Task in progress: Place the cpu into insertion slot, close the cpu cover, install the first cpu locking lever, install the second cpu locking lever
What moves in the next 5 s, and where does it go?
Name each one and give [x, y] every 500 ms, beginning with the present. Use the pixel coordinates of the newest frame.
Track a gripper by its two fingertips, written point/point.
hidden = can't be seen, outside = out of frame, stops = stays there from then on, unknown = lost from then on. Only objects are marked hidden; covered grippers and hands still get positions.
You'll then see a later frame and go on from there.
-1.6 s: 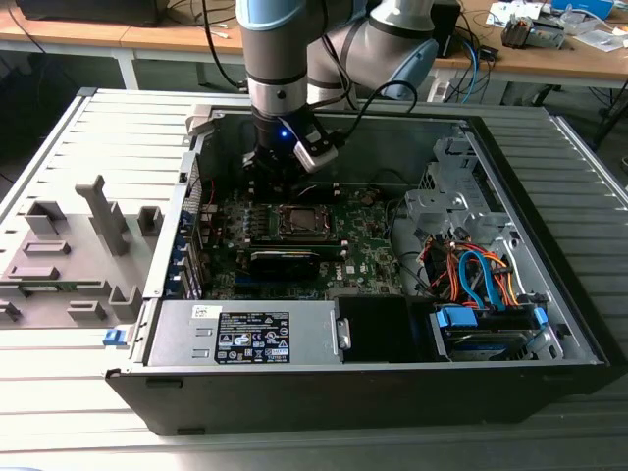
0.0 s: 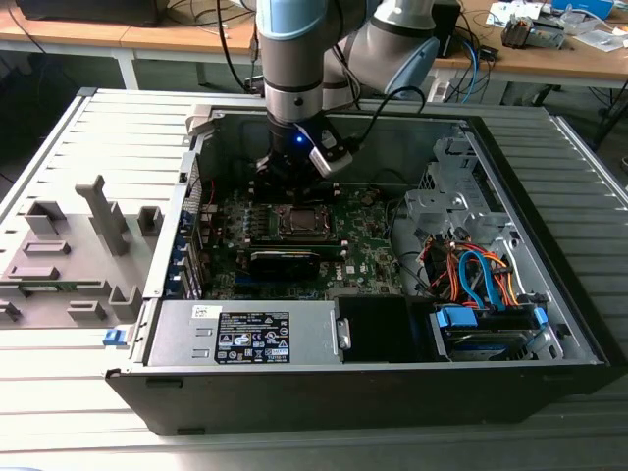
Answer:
gripper: [300, 204]/[299, 204] [307, 205]/[307, 206] [312, 206]/[312, 206] [317, 207]/[317, 207] [319, 207]/[319, 207] [320, 203]/[320, 203] [318, 198]/[317, 198] [312, 199]/[311, 199] [309, 204]/[308, 204] [309, 202]/[308, 202] [309, 194]/[309, 194]

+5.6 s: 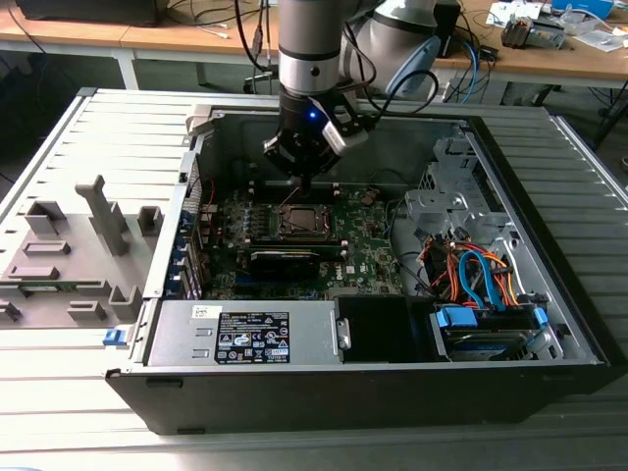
gripper: [306, 193]/[305, 193] [303, 193]/[303, 193] [303, 193]/[303, 193] [303, 186]/[303, 186] [301, 187]/[300, 187] [298, 188]/[298, 188] [297, 190]/[296, 190] [295, 195]/[295, 195] [294, 196]/[293, 196] stops

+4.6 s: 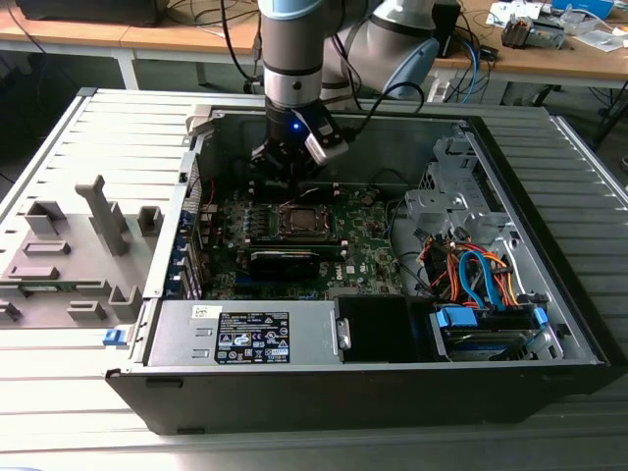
gripper: [293, 198]/[293, 198] [293, 201]/[293, 201] [295, 202]/[295, 202] [300, 203]/[299, 203] [303, 204]/[303, 204] [306, 205]/[306, 205] [310, 205]/[309, 205] [311, 205]/[311, 205] [312, 199]/[312, 199] [312, 197]/[312, 197] [313, 205]/[313, 205]

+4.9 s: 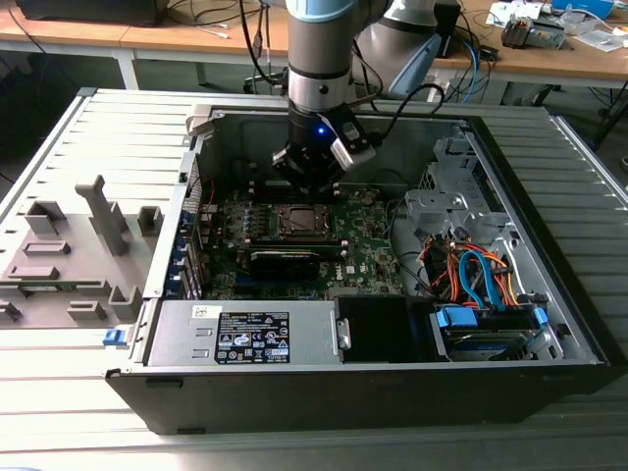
gripper: [313, 204]/[313, 204] [314, 212]/[314, 212] [316, 203]/[316, 203] [317, 199]/[316, 199] [317, 198]/[316, 198] [317, 199]/[316, 199] [318, 204]/[317, 204] [318, 209]/[317, 209] [324, 215]/[324, 215] [328, 226]/[327, 226] [327, 232]/[326, 232]

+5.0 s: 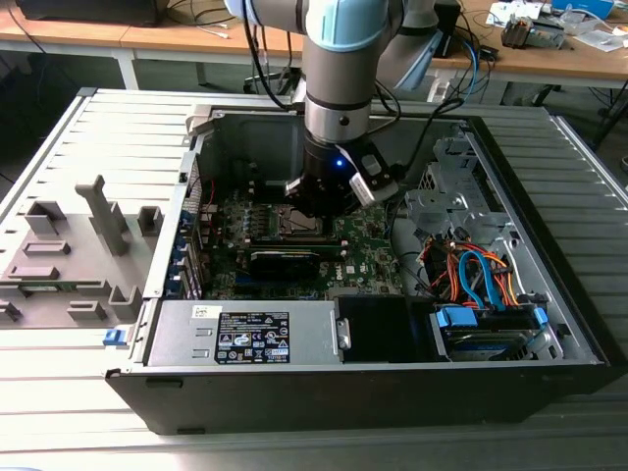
gripper: [327, 232]/[326, 232] [319, 233]/[318, 233] [304, 230]/[303, 230] [295, 233]/[295, 233] [287, 231]/[286, 231] [281, 231]/[280, 231] [279, 232]/[279, 232] stops

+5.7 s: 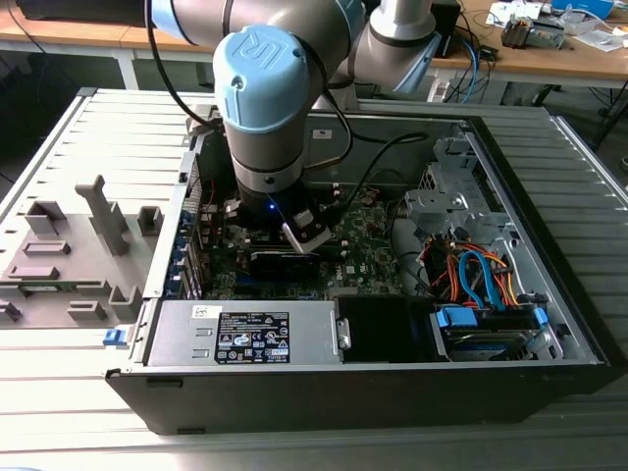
gripper: [276, 236]/[276, 236] [277, 235]/[276, 235] [277, 236]/[276, 236] [277, 237]/[276, 237] [277, 237]/[276, 237] [277, 236]/[276, 236] [277, 233]/[277, 233] [278, 228]/[277, 228] [283, 230]/[283, 230] [289, 227]/[289, 227] [295, 219]/[295, 219]

